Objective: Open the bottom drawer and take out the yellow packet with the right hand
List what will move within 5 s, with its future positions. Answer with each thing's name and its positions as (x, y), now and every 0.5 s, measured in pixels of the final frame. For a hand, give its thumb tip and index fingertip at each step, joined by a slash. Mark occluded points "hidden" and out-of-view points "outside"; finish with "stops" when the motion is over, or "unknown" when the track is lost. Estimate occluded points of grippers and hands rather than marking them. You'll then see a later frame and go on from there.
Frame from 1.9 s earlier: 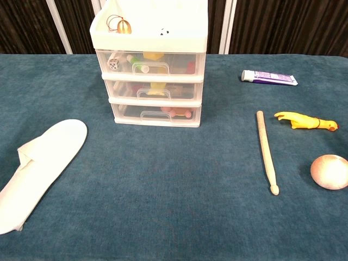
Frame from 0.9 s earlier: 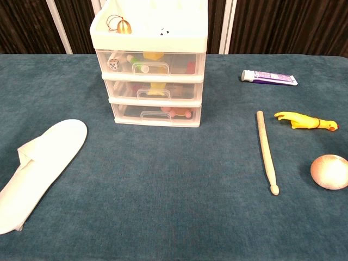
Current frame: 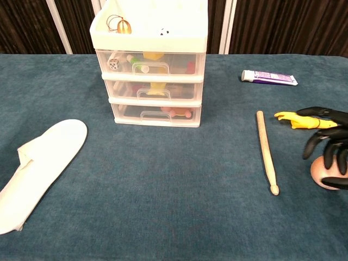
robot hand: (322, 181)/(297, 113) (246, 161)/(236, 109) (191, 151)/(189, 107) (169, 142)/(170, 103) (154, 140)/(157, 102) (142, 139)/(146, 103) (138, 136)/(143, 102) (139, 132)/(145, 99) (139, 130)/(144, 98) (136, 130)/(142, 98) (134, 130)/(140, 98)

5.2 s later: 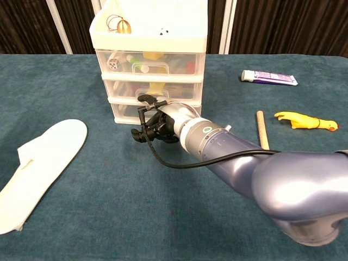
yellow packet: (156, 89) (156, 89) (154, 90) (150, 93) (149, 96) stops
clear plastic drawer: (156, 84) (155, 84) (153, 85) (151, 88) (149, 90) stops
robot hand: (133, 130)/(139, 98) (132, 129)/(139, 98) (130, 132)/(136, 99) (126, 138)/(132, 103) (125, 144)/(129, 108) (128, 150)/(129, 114) (124, 139)/(124, 98) (126, 123)/(126, 85) (126, 126)/(126, 87) stops

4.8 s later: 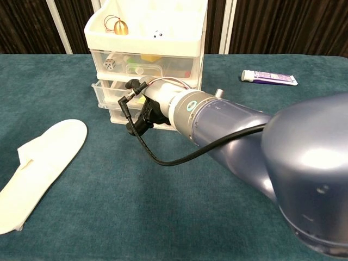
yellow packet: (149, 97) (148, 98) (148, 101) (146, 106) (145, 109) (145, 111) (144, 113) (143, 115) (142, 117) (142, 120) (141, 121)
clear plastic drawer: (149, 91) (148, 92) (148, 95) (146, 98) (145, 101) (145, 103) (144, 105) (143, 105) (142, 108) stops
robot hand: (128, 126)/(127, 87) (125, 122)/(124, 89) (128, 122)/(127, 92) (126, 128)/(126, 97) (128, 135)/(128, 101) (130, 139)/(131, 105) (128, 142)/(129, 108) (126, 142)/(127, 109) (126, 148)/(126, 113) (128, 152)/(126, 116) (126, 150)/(121, 113)

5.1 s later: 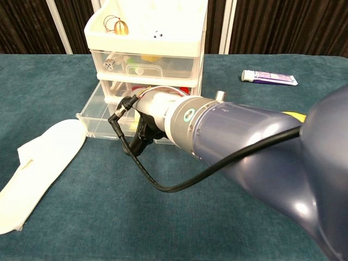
robot hand: (126, 149)/(119, 113) (121, 135)/(114, 98) (129, 109)/(110, 64) (150, 109)/(109, 73) (152, 111)/(112, 84) (153, 117)/(113, 93) (157, 121)/(118, 101) (157, 122)/(125, 108) (154, 123)/(128, 113) (149, 123)/(128, 116) (148, 123)/(130, 116)

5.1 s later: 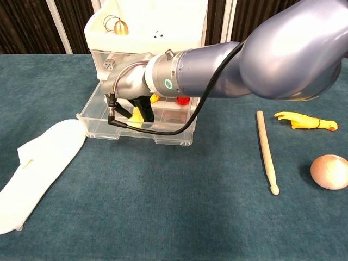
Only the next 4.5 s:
yellow packet: (138, 117) (130, 109) (138, 76) (203, 35) (251, 69) (247, 120) (249, 147) (253, 152) stops
robot hand: (148, 123)/(130, 116) (140, 117)/(124, 107) (146, 85)/(130, 70) (209, 46)/(194, 30) (255, 78)/(242, 64) (254, 125)/(235, 110) (259, 131)/(223, 105) (267, 119)/(226, 85) outside outside

